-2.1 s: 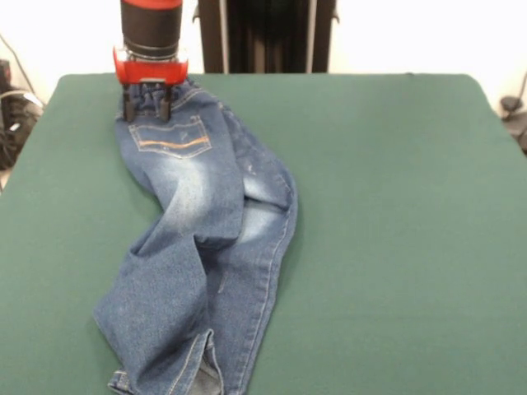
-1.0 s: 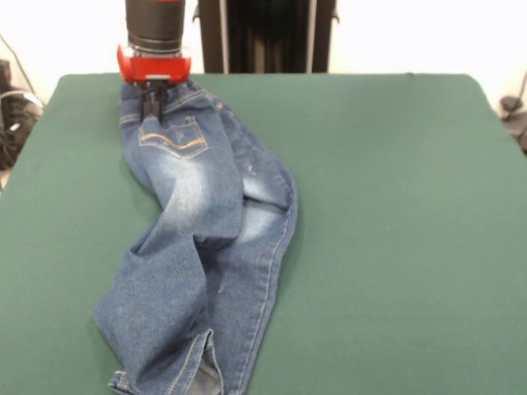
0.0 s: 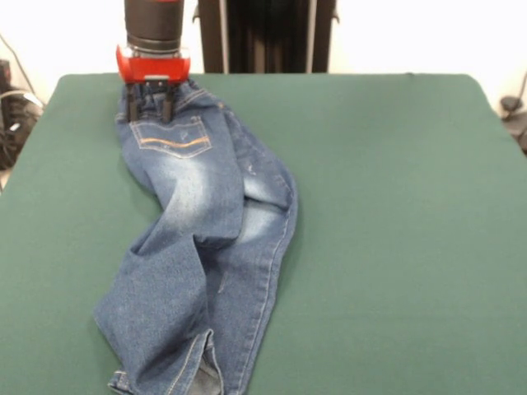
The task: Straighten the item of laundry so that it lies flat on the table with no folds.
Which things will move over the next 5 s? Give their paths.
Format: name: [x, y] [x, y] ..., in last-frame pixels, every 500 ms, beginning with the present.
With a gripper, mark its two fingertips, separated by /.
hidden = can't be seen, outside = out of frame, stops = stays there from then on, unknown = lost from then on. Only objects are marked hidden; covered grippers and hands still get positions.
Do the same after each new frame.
blue jeans: [198, 239] [198, 239] [199, 238] [200, 238] [207, 230] [214, 219] [218, 213] stops
gripper: [167, 122]/[141, 123] [157, 123]/[155, 123] [157, 123]/[157, 123] [163, 117]/[163, 117] [192, 96]/[192, 96] [222, 79]/[222, 79] [237, 77]/[220, 77] [241, 77]/[218, 77] [246, 71]/[223, 72] [258, 68]/[235, 69] [254, 86]/[230, 87]

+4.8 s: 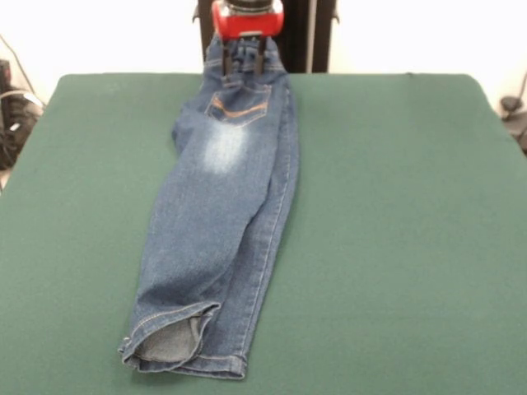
gripper: [258, 75]/[234, 77] [252, 95]/[228, 97] [251, 119]/[226, 121] [259, 123]/[233, 127] [243, 137]/[216, 140] [234, 162]/[205, 165] [233, 194]/[202, 197] [232, 214]/[202, 218] [235, 225]/[205, 230] [234, 228]/[204, 234] [243, 230]/[212, 236]

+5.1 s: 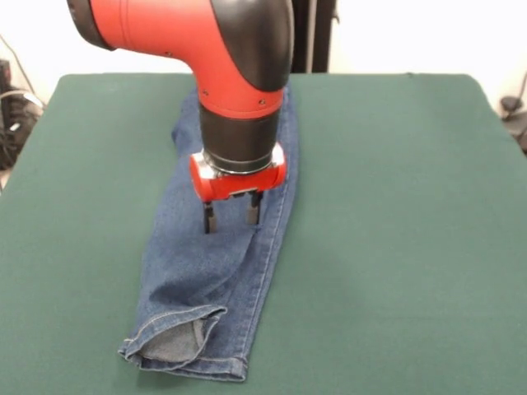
gripper: [248, 228]/[217, 235] [269, 218]/[237, 225] [259, 214]/[224, 221] [241, 230]/[206, 236] [232, 263]/[199, 269] [233, 278]/[199, 284] [234, 278]/[200, 284] [240, 277]/[206, 284] [255, 275]/[220, 283] [273, 291]/[234, 299] [281, 329]/[236, 338]

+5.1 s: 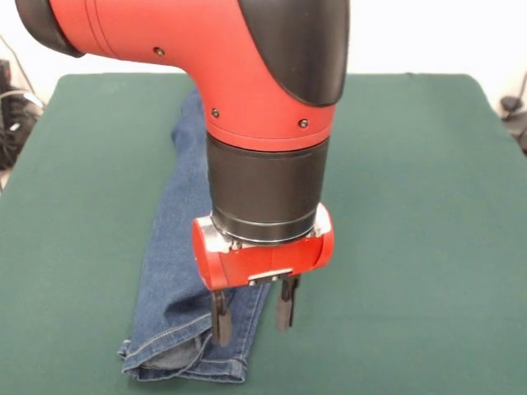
gripper: [279, 335]/[233, 344] [266, 327]/[222, 337] [252, 303]/[212, 313] [222, 291]/[185, 305] [227, 289]/[193, 307] [218, 332]/[182, 349] [218, 352]/[181, 369] [253, 305]/[224, 324] [269, 303]/[243, 322] [268, 306]/[242, 325] [261, 311]/[233, 330]

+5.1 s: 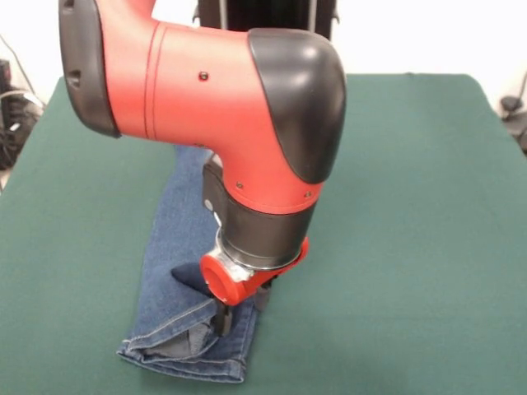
blue jeans: [218, 211] [217, 211] [216, 211] [216, 211] [216, 211] [215, 216] [213, 224] [212, 227] stops
gripper: [255, 312]/[226, 331] [233, 314]/[204, 333] [225, 314]/[196, 333] [217, 319]/[204, 328] [211, 324]/[211, 324] [226, 345]/[226, 345] [224, 367]/[224, 367] [233, 377]/[195, 393] [229, 386]/outside [265, 332]/[230, 352] [253, 305]/[217, 325]

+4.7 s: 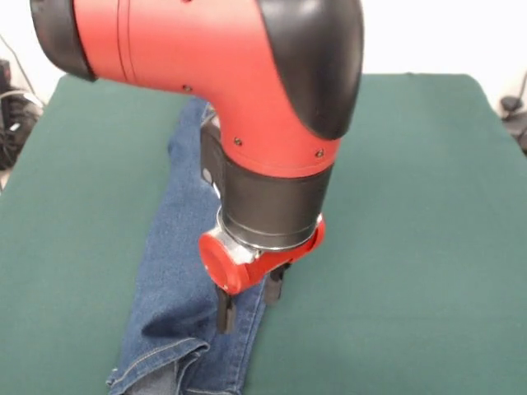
gripper: [268, 315]/[234, 335] [242, 308]/[205, 327] [185, 319]/[140, 337] [169, 328]/[123, 345] [175, 330]/[133, 348] [191, 331]/[153, 349] [197, 329]/[165, 347] [176, 338]/[176, 338] [171, 341]/[171, 341] [150, 365]/[150, 365] [138, 367]/[132, 369]

